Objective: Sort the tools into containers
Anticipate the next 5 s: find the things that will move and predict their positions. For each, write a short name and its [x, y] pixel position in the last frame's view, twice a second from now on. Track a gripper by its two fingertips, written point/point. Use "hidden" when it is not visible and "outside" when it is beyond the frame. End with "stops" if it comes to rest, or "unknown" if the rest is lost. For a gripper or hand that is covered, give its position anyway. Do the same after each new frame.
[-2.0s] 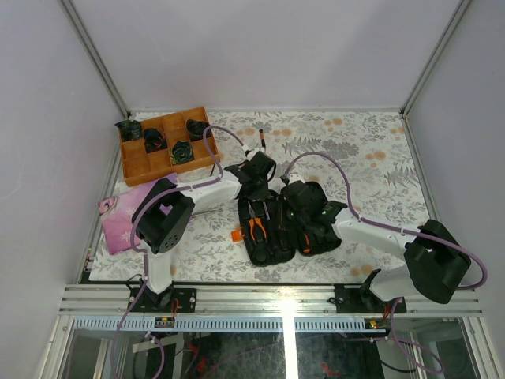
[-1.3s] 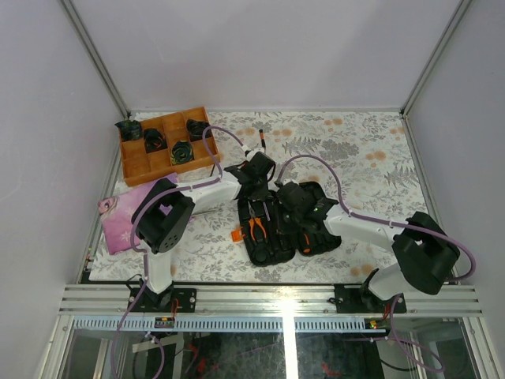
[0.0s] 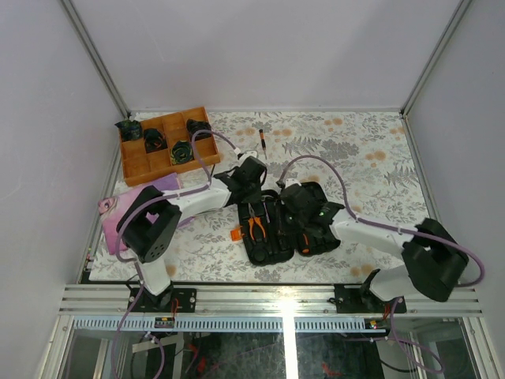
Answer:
large orange-handled screwdriver: [208, 185] [208, 185] [208, 185] [208, 185] [212, 184] [231, 174] [259, 179] [276, 189] [286, 187] [287, 192] [287, 197]
robot's left gripper: [255, 195]/[257, 195] [214, 180]/[225, 177] [195, 196]/[209, 191] [198, 199]/[209, 195] [204, 196]/[210, 194] [227, 187]/[232, 186] [256, 195]/[260, 196] [270, 204]/[274, 205] [264, 195]/[274, 197] [246, 183]/[259, 185] [253, 190]/[268, 194]
robot's right gripper: [271, 228]/[276, 227] [279, 219]/[289, 218] [283, 220]/[295, 218] [286, 222]/[298, 219] [289, 218]/[301, 216] [286, 200]/[301, 202] [272, 185]/[284, 188] [267, 188]/[273, 190] [276, 188]/[280, 188] [281, 199]/[284, 194] [288, 211]/[287, 207]

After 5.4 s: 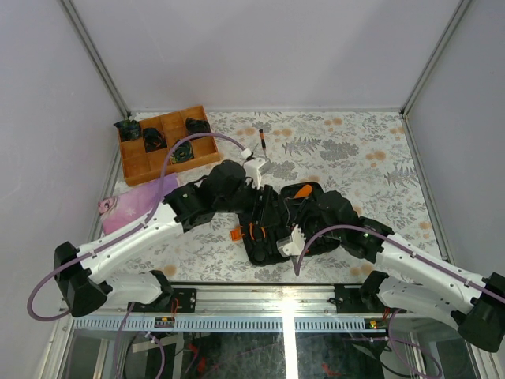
large orange-handled screwdriver: [287, 201] [282, 202] [276, 199] [271, 195] [270, 192] [272, 192] [275, 191] [289, 188] [299, 189] [299, 197] [300, 205]
robot's left gripper: [269, 215]/[280, 220] [275, 223]/[279, 224] [275, 219]/[275, 220] [266, 212]/[267, 212] [267, 211]/[267, 211] [270, 209]/[270, 209] [269, 210]/[273, 211] [257, 205]/[269, 207] [233, 210]/[245, 208] [236, 213]/[241, 212] [234, 207]/[236, 207]
robot's right gripper: [286, 204]/[284, 201] [281, 205]/[279, 202] [288, 207]/[284, 196] [286, 211]/[294, 196] [284, 183]/[297, 185] [273, 183]/[283, 188] [275, 183]/[275, 183] [290, 181]/[292, 182] [300, 193]/[304, 193] [301, 201]/[304, 200] [301, 205]/[305, 205]

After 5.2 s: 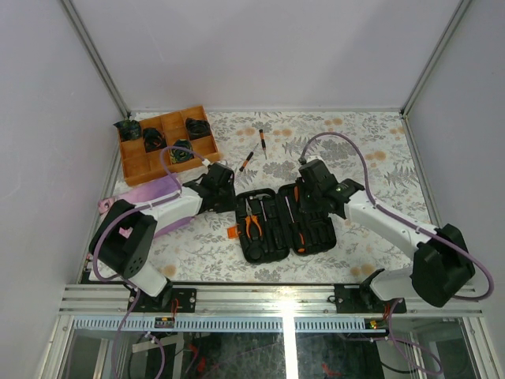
robot's left gripper: [231, 207]/[236, 206] [228, 206]/[236, 204] [226, 204]/[236, 202] [226, 204]/[236, 201] [242, 197]/[252, 196] [242, 198]/[252, 196] [242, 198]/[253, 197] [242, 201]/[253, 199] [242, 201]/[253, 199] [235, 201]/[249, 199] [223, 205]/[241, 202]

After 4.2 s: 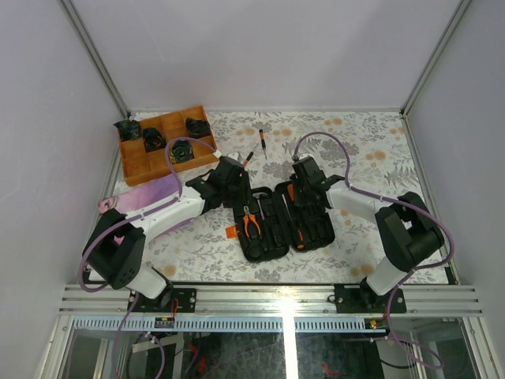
robot's left gripper: [241, 202]/[252, 200] [227, 202]/[245, 199] [224, 207]/[241, 204] [225, 208]/[241, 204] [226, 208]/[241, 205] [226, 208]/[241, 205] [226, 211]/[241, 208] [234, 210]/[237, 210] stops

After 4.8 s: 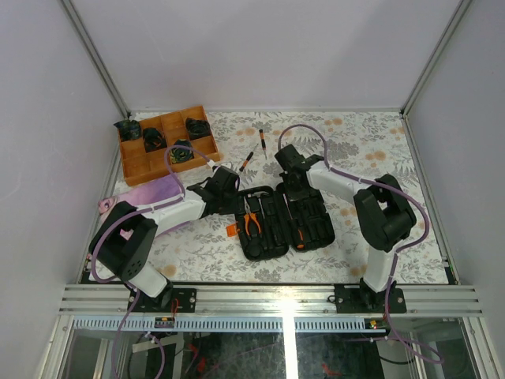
open black tool case: [284, 221] [284, 221] [283, 220] [280, 211] [277, 203] [277, 217] [277, 231] [277, 246] stops
large orange-handled screwdriver: hidden hidden hidden hidden [286, 187] [288, 202] [291, 218] [294, 234] stops
robot's left gripper: [236, 210]/[238, 209] [236, 210]/[238, 209] [236, 209]/[238, 209] [232, 204]/[234, 203] [227, 203]/[230, 203] [222, 209]/[224, 209] [229, 220]/[231, 220] [228, 229]/[231, 229] [228, 219]/[234, 218] [245, 232]/[250, 232] [255, 242]/[260, 242]
robot's right gripper: [297, 205]/[297, 205] [297, 206]/[297, 206] [297, 206]/[297, 206] [290, 196]/[290, 196] [284, 188]/[284, 188] [286, 223]/[288, 222] [297, 235]/[303, 234] [298, 235]/[304, 234] [297, 223]/[302, 222] [294, 232]/[297, 232] [295, 233]/[295, 232]

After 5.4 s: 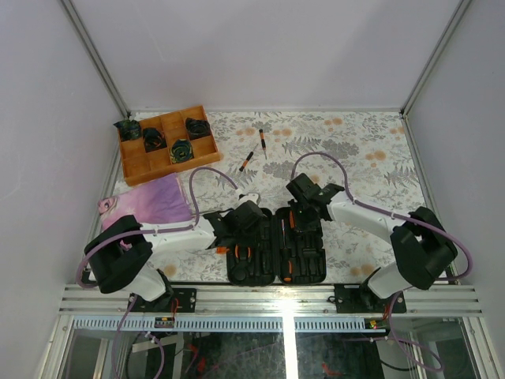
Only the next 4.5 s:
large orange-handled screwdriver: [294, 235] [294, 235] [294, 235] [294, 235] [294, 235] [294, 236] [294, 238] [292, 232] [291, 225] [290, 223]
robot's left gripper: [256, 242]/[260, 242] [256, 242]/[260, 242] [257, 242]/[260, 242] [258, 242]/[261, 243] [258, 242]/[261, 243] [253, 236]/[258, 237] [233, 213]/[241, 212] [224, 228]/[232, 226] [222, 219]/[230, 217] [205, 199]/[219, 193]
robot's right gripper: [296, 233]/[298, 233] [294, 233]/[297, 233] [296, 235]/[296, 235] [297, 239]/[297, 239] [296, 241]/[296, 241] [294, 216]/[300, 215] [315, 246]/[325, 247] [314, 249]/[320, 250] [313, 225]/[323, 225] [313, 211]/[326, 210]

